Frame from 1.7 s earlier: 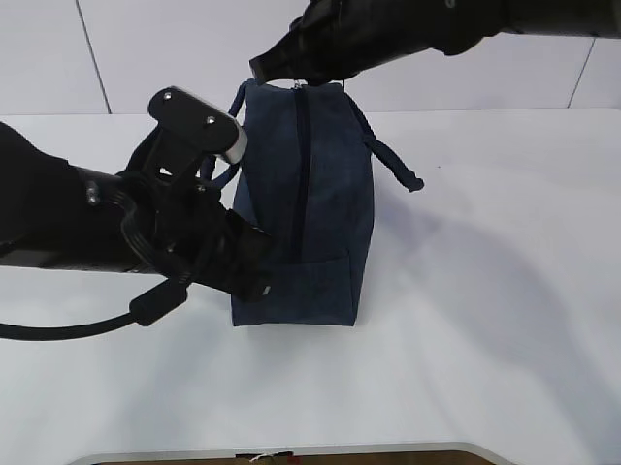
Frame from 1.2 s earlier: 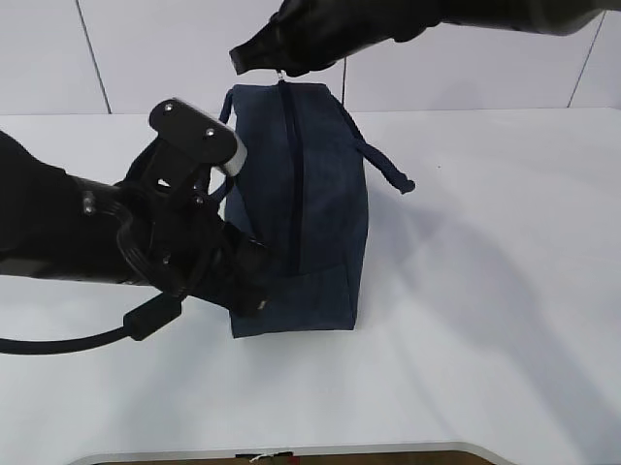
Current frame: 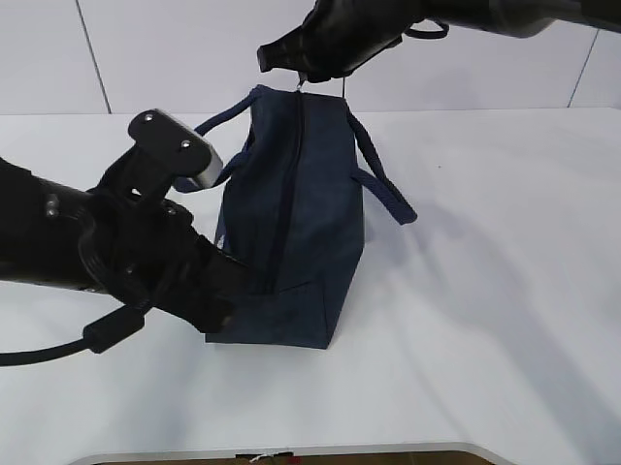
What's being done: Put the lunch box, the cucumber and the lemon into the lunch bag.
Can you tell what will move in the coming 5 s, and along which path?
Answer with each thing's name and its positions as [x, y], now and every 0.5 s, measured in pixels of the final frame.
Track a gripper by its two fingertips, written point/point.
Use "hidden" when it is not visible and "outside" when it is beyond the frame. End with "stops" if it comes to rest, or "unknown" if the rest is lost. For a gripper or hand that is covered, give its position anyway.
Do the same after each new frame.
navy blue lunch bag: [288, 220] [282, 222] [281, 223] [284, 224] [281, 224] [281, 224] [278, 223] [264, 223] [252, 228] [237, 240] [225, 247]
robot's left gripper: [252, 275]/[253, 276] [235, 283]/[235, 283] [237, 290]/[237, 290] [204, 284]/[234, 297] [179, 120]/[212, 109] [235, 118]/[267, 108] [247, 138]/[279, 130] [249, 149]/[250, 149] [243, 163]/[243, 163] [232, 179]/[232, 179] [212, 165]/[212, 165]
robot's right gripper: [308, 73]/[308, 73] [304, 77]/[305, 77] [307, 75]/[307, 75] [304, 77]/[305, 77] [299, 80]/[300, 80] [296, 74]/[297, 74] [296, 74]/[297, 74] [297, 73]/[297, 74] [299, 76]/[300, 76] [299, 105]/[300, 105] [306, 114]/[306, 114]

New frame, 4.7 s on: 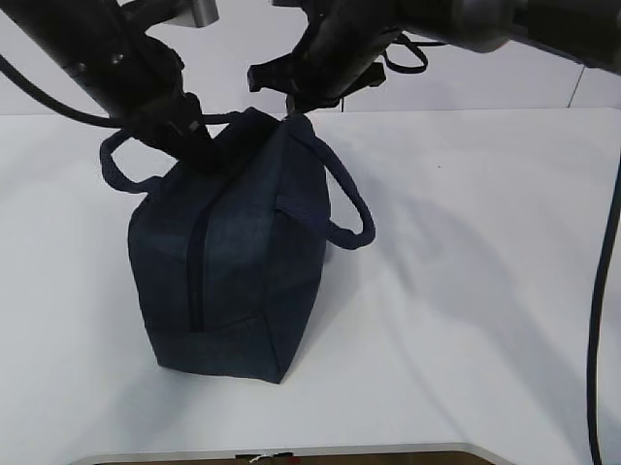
navy blue lunch bag: [232, 244] [222, 248] [216, 251] [213, 254] [210, 257] [207, 259] [204, 261] stops
robot's left gripper: [224, 172]/[224, 172] [212, 165]/[212, 165] [210, 166]/[210, 166] [207, 168]/[207, 168] [206, 169]/[206, 169] [205, 172]/[205, 172] [201, 174]/[201, 174] [201, 175]/[201, 175] [188, 173]/[188, 173] [165, 153]/[190, 153] [128, 85]/[159, 84]
robot's right gripper: [301, 109]/[302, 109] [306, 125]/[307, 125] [307, 142]/[307, 142] [305, 151]/[305, 151] [303, 156]/[303, 156] [303, 161]/[307, 161] [300, 155]/[326, 153] [314, 113]/[343, 109] [352, 86]/[384, 78] [355, 30]/[389, 23] [410, 48]/[447, 38]

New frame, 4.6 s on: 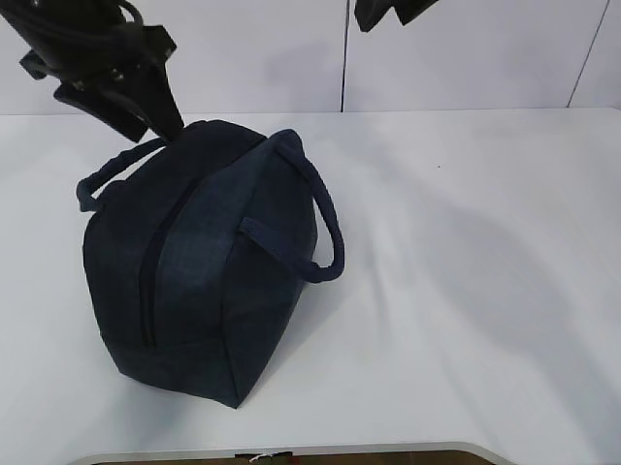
robot's left gripper: [159, 136]/[187, 136] [105, 67]/[138, 68] outside outside stops
robot's right gripper: [361, 25]/[396, 18] [424, 49]/[462, 39] [514, 79]/[556, 66] [616, 181]/outside outside outside stops

